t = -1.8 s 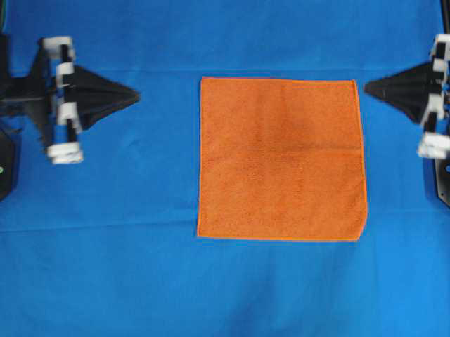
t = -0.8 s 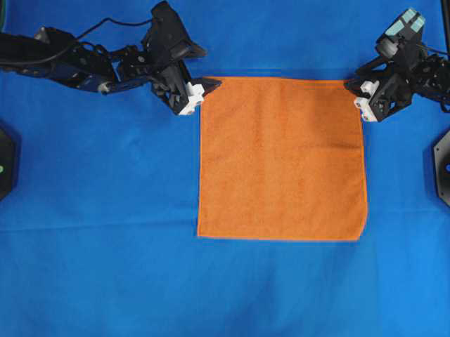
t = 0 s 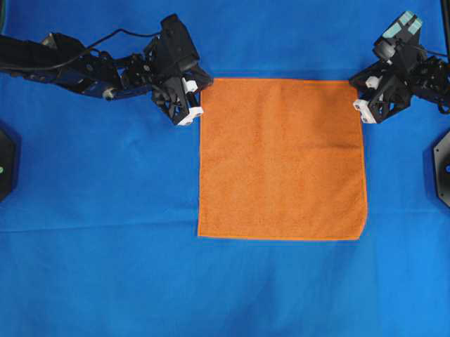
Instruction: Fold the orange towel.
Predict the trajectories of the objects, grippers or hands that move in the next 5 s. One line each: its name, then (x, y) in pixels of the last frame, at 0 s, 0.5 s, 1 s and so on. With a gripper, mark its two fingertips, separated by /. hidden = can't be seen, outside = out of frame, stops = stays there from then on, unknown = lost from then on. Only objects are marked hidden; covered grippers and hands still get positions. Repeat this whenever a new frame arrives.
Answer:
orange towel: (282, 159) (283, 156) (283, 159) (283, 184) (282, 193) (282, 197) (281, 197) (281, 197) (281, 197) (281, 196) (278, 194)
robot's left gripper: (215, 79)/(216, 82) (216, 73)/(217, 76) (217, 86)/(218, 89) (214, 157)/(214, 160) (208, 211)/(208, 214) (208, 218)/(208, 222) (211, 200)/(209, 236) (215, 151)/(215, 188) (217, 140)/(220, 174) (215, 147)/(217, 167) (216, 161)/(216, 164)
robot's right gripper: (348, 84)/(356, 76) (351, 75)/(359, 66) (353, 85)/(361, 77) (362, 149)/(367, 139) (362, 207)/(364, 195) (354, 226)/(356, 215) (358, 238)/(366, 201) (356, 183)/(368, 146) (354, 172)/(369, 138) (350, 175)/(362, 148) (352, 168)/(357, 157)

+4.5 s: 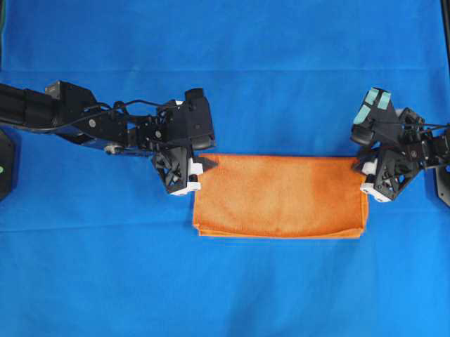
orange towel: (281, 196) (278, 194) (277, 186) (279, 166) (282, 139) (262, 116) (255, 112) (283, 117) (294, 124) (270, 132) (263, 135)
robot's left gripper: (215, 147)/(217, 167) (216, 161)/(216, 164) (209, 154)/(209, 157) (210, 144)/(210, 148) (218, 157)/(218, 161) (235, 182)/(235, 186) (241, 187)/(240, 191) (311, 194)/(310, 198) (297, 197)/(297, 200) (243, 199)/(243, 203) (243, 196)/(242, 214)
robot's right gripper: (350, 176)/(362, 148) (352, 168)/(357, 157) (354, 154)/(359, 142) (364, 140)/(369, 127) (352, 102)/(359, 90) (288, 42)/(296, 30) (250, 25)/(258, 12) (294, 31)/(302, 19) (286, 39)/(294, 27) (244, 47)/(250, 34) (243, 55)/(249, 42)

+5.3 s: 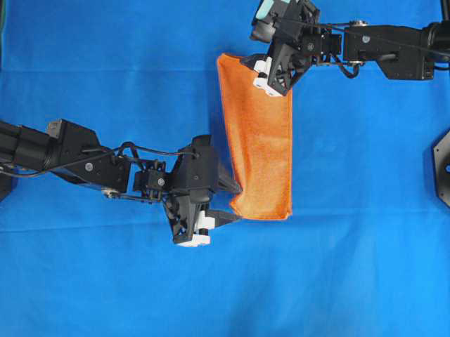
orange towel: (260, 136) (256, 137) (252, 139) (251, 139) (251, 139) (251, 138) (252, 136) (252, 135) (252, 132) (252, 125) (252, 130)
robot's left gripper: (243, 193)/(242, 221) (213, 170)/(212, 199) (162, 120)/(163, 150) (146, 105)/(148, 134) (160, 87)/(165, 121) (208, 35)/(224, 73) (219, 46)/(235, 78) (225, 59)/(226, 62) (227, 60)/(228, 63) (226, 44)/(227, 47) (229, 45)/(230, 48)
robot's right gripper: (238, 67)/(253, 30) (258, 63)/(274, 25) (316, 100)/(328, 59) (331, 116)/(341, 76) (327, 98)/(340, 60) (295, 70)/(314, 37) (279, 80)/(296, 51) (283, 71)/(289, 61) (282, 69)/(288, 59) (282, 59)/(289, 50) (289, 54)/(296, 44)

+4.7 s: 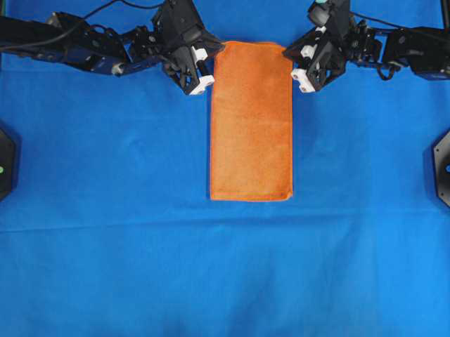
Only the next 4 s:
orange towel: (252, 121) (252, 135) (252, 148) (252, 159) stops
robot's left gripper: (226, 44)/(227, 46) (230, 59)/(231, 62) (220, 129)/(220, 133) (218, 177)/(217, 180) (219, 180)/(218, 184) (212, 167)/(208, 198) (160, 152)/(154, 189) (80, 124)/(74, 165) (60, 115)/(58, 153)
robot's right gripper: (282, 56)/(289, 47) (290, 66)/(296, 55) (291, 128)/(295, 116) (291, 169)/(293, 156) (288, 177)/(290, 165) (284, 198)/(288, 162) (324, 185)/(325, 140) (383, 157)/(384, 110) (385, 154)/(388, 110)

